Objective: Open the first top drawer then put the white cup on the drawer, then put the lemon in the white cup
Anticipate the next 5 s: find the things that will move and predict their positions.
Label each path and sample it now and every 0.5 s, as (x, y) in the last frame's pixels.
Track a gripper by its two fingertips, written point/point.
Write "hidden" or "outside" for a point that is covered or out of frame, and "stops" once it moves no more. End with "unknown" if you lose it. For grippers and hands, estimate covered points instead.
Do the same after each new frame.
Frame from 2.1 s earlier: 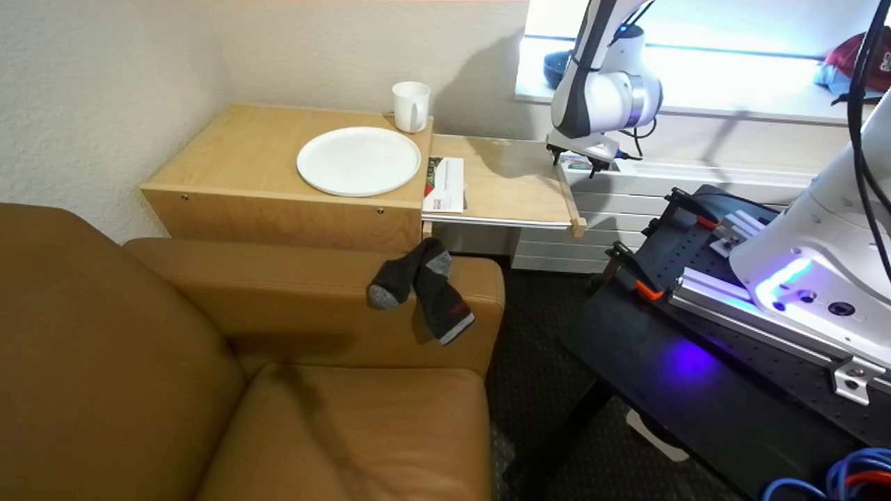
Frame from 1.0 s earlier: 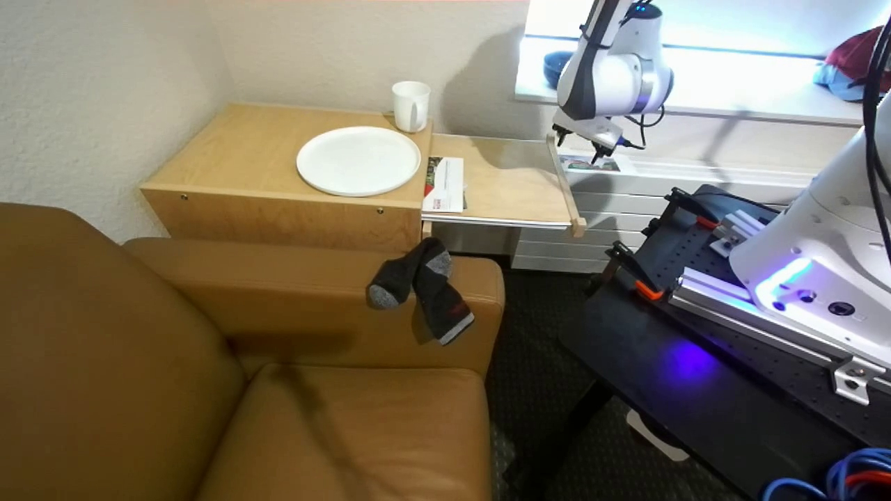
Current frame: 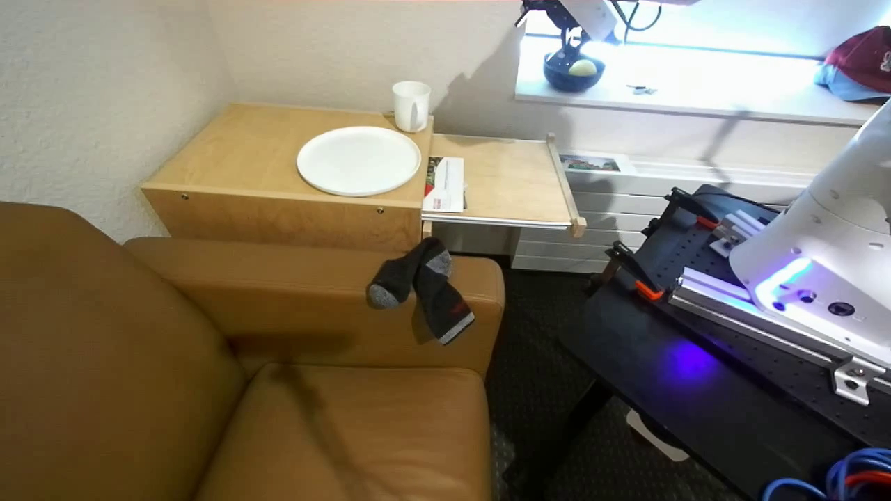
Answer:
gripper: (547, 59)/(518, 26) (546, 67)/(516, 36) (464, 80)/(429, 43) (465, 87)/(431, 52) (496, 48)/(463, 21) (493, 45)/(459, 19) (488, 33)/(448, 23) (484, 26)/(443, 20) (467, 74)/(429, 63) (452, 87)/(415, 77) (453, 89)/(417, 78)

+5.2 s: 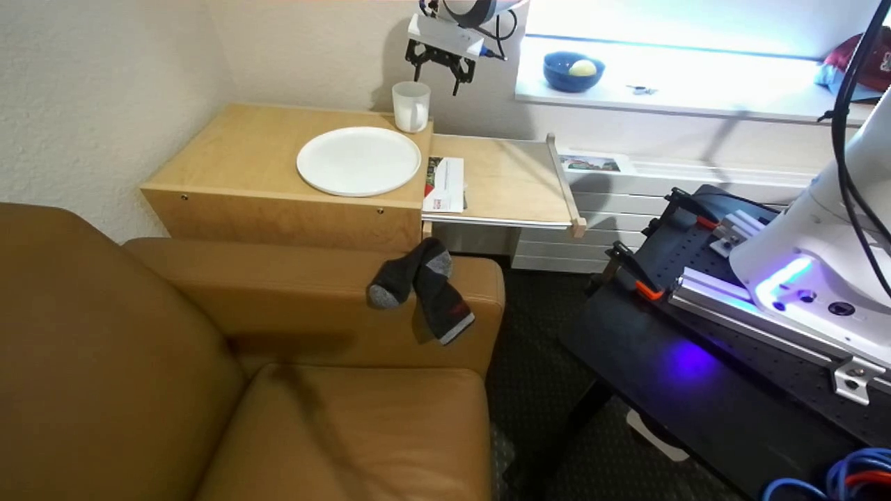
white cup: (411, 106) (411, 106) (411, 106) (411, 106) (411, 106) (419, 99) (427, 92) (473, 104) (525, 134) (526, 156) (530, 163)
gripper: (452, 92)/(417, 80) (453, 99)/(419, 87) (445, 107)/(413, 93) (443, 115)/(412, 100) (434, 116)/(418, 108) (428, 117)/(426, 116) (444, 102)/(442, 101) (488, 106)/(486, 106) (538, 138)/(536, 138) (539, 161)/(537, 161) (547, 172)/(545, 172)

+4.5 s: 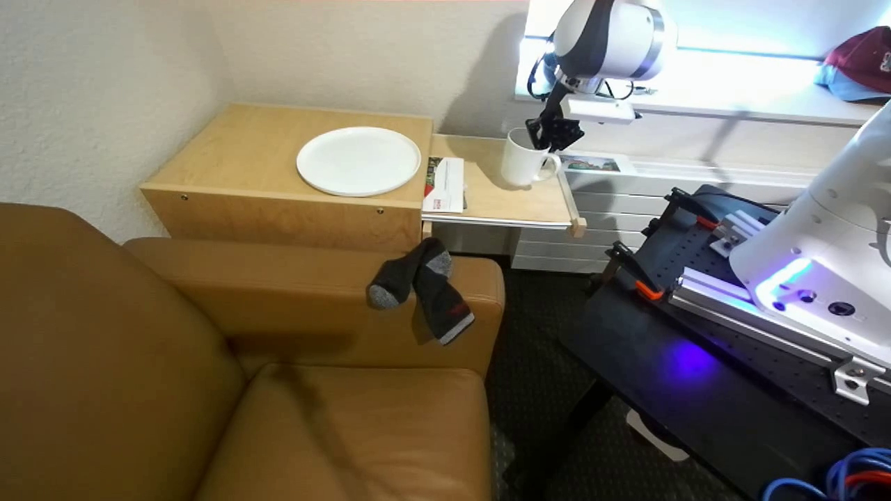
gripper: (539, 162)/(537, 162) (547, 171)/(545, 171) (546, 164)/(529, 165) (574, 135)/(539, 139) (595, 99)/(558, 103) (616, 48)/(578, 41) (597, 42)/(562, 32) (582, 77)/(553, 67) (588, 61)/(566, 52) (583, 42)/(573, 32) (580, 56)/(582, 44)

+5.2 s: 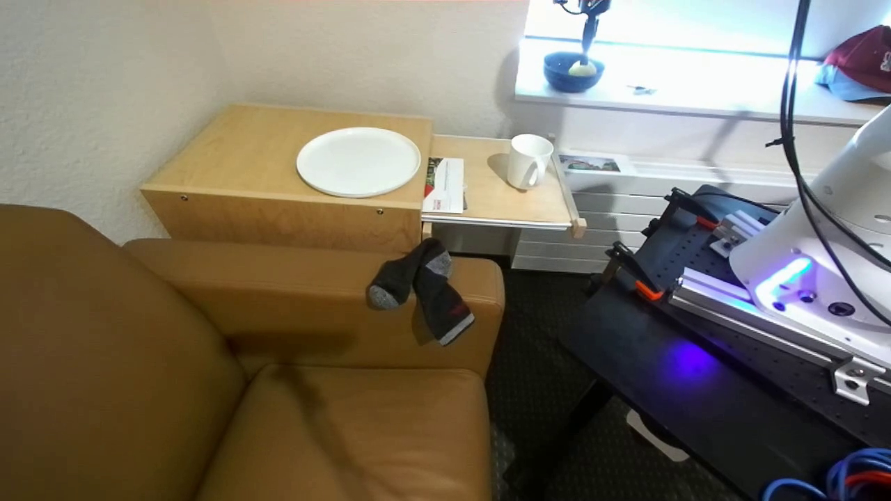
yellow lemon: (582, 70) (582, 70) (582, 70) (581, 69) (581, 68) (584, 51) hidden hidden (643, 11) (619, 33) (604, 38)
gripper: (583, 64)/(586, 52) (581, 70)/(584, 59) (578, 74)/(585, 61) (574, 85)/(582, 73) (574, 86)/(579, 76) (578, 66)/(582, 55) (610, 4)/outside outside (650, 24)/(622, 17) (633, 51)/(603, 43) (600, 53)/(568, 43)

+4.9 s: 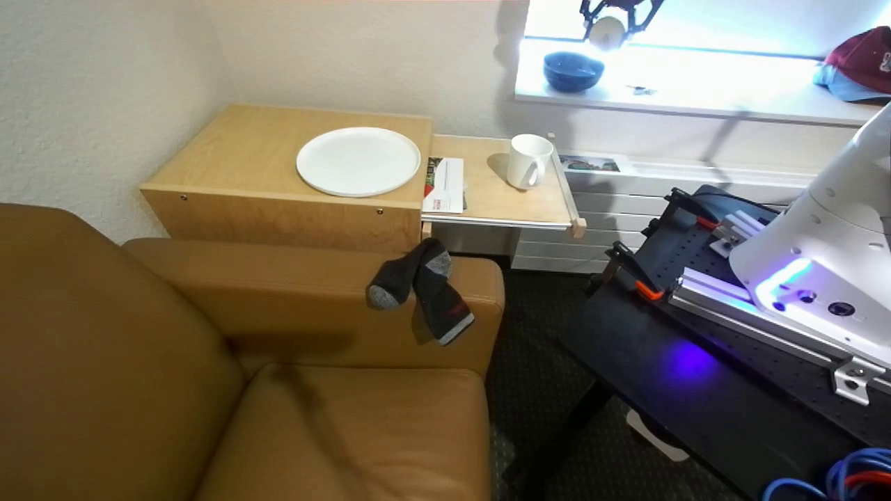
yellow lemon: (607, 33) (596, 49) (584, 65) (572, 81) (551, 103) (541, 117) (540, 123) (536, 126) (534, 129) (532, 132) (530, 138)
gripper: (616, 53)/(585, 44) (574, 60)/(540, 51) (584, 89)/(548, 87) (589, 95)/(552, 95) (562, 115)/(528, 113) (554, 133)/(524, 129) (554, 135)/(524, 131) (548, 142)/(520, 135) (547, 141)/(519, 134) (543, 142)/(516, 135) (544, 149)/(517, 142)

